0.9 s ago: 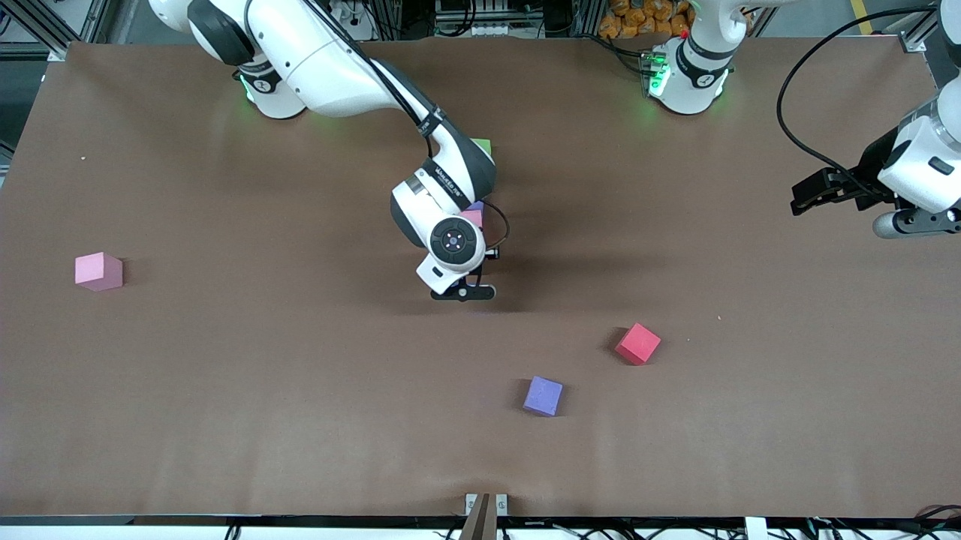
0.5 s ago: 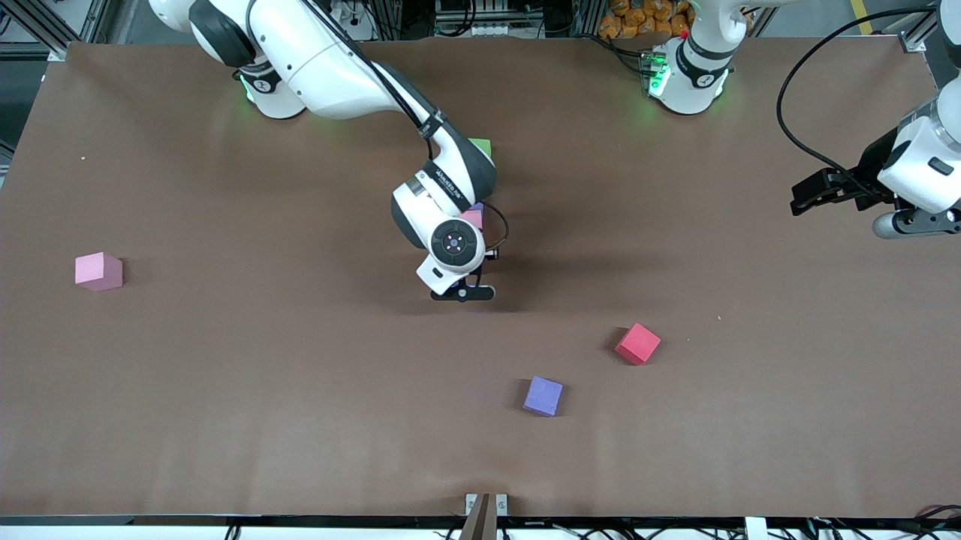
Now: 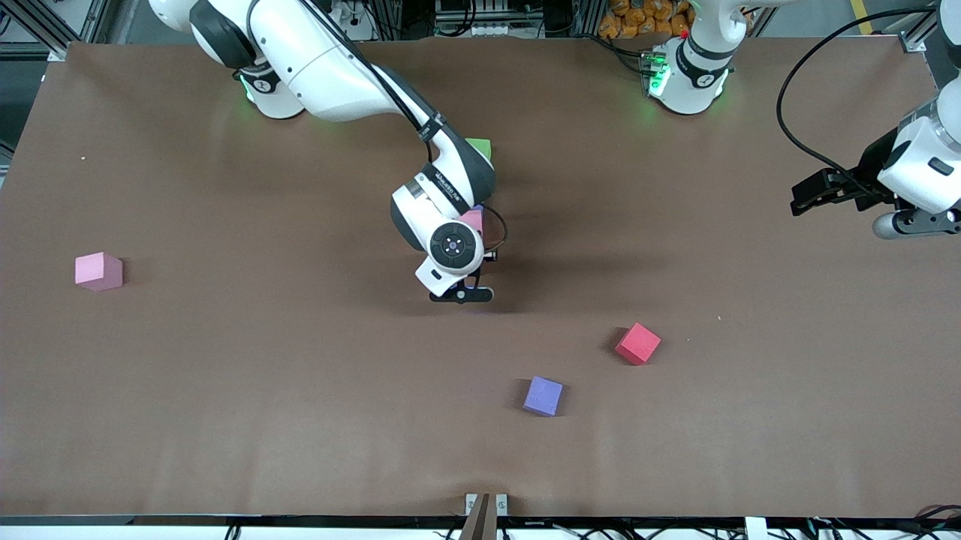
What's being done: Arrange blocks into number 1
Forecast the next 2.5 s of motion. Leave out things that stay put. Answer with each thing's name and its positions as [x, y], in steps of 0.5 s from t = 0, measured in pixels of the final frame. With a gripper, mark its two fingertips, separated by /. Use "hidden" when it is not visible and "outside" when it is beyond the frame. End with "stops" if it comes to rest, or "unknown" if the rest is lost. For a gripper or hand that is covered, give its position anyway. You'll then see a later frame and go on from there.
robot's right gripper: [453, 258]/[477, 257] [443, 261]/[482, 262] [423, 256]/[466, 257] [350, 256]/[399, 261] [174, 235]/[221, 254] [59, 224]/[116, 233]

